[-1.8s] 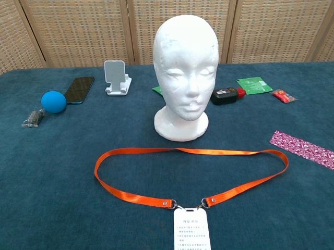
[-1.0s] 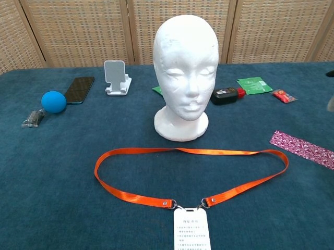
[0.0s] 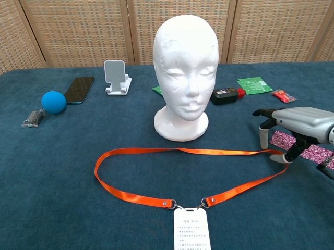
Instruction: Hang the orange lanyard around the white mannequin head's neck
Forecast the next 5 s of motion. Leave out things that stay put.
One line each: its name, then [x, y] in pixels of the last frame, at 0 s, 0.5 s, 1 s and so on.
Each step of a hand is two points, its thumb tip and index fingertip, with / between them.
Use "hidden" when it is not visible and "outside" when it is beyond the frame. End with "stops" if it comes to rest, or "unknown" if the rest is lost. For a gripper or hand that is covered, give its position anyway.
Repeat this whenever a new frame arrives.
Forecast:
orange lanyard with white badge: [191, 196] [191, 196] [191, 195] [191, 194] [191, 193] [191, 193] [191, 192] [192, 188] [194, 171] [193, 123] [189, 81]
left robot hand: outside outside outside [86, 136]/[93, 122] [118, 149]/[121, 143] [125, 153]/[126, 149] [122, 140]/[122, 138] [119, 121]/[120, 118] [122, 87]/[123, 83] [118, 43]/[118, 40] [112, 16]/[109, 13]
right robot hand: [271, 157]/[265, 148] [267, 152]/[268, 149] [267, 147]/[267, 144] [266, 143]/[267, 140] [263, 143]/[264, 140] [262, 143]/[263, 140] [263, 141]/[265, 138] [268, 137]/[269, 134] [274, 112]/[273, 109] [267, 48]/[265, 45] [249, 2]/[246, 0]

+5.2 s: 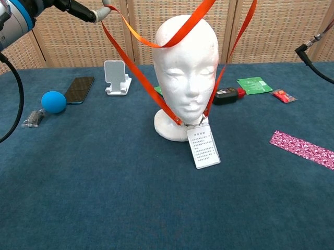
orange lanyard with white badge: [187, 78] [186, 74] [183, 70] [184, 90] [187, 128] [187, 128] [187, 128] [187, 128] [187, 128] [188, 130] [190, 143]
left robot hand: [110, 9]/[108, 5] [113, 9]/[110, 6] [114, 17]/[111, 13] [118, 26]/[122, 6] [99, 35]/[102, 0] [55, 37]/[57, 0] outside outside outside outside outside
right robot hand: [244, 0]/[240, 0] [239, 0]/[235, 0] [238, 0]/[234, 0] [236, 0]/[231, 0] [261, 1]/[256, 0] [316, 25]/[308, 17] [326, 89]/[308, 73] [295, 127]/[268, 127] [265, 144]/[241, 145] [254, 157]/[234, 158] [256, 179]/[236, 182]

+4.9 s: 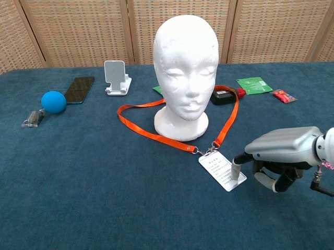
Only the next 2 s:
orange lanyard with white badge: [189, 141] [197, 156] [201, 164] stops
right robot hand: [255, 175]/[235, 179] [265, 202]/[241, 206] [285, 152]/[256, 159] outside outside

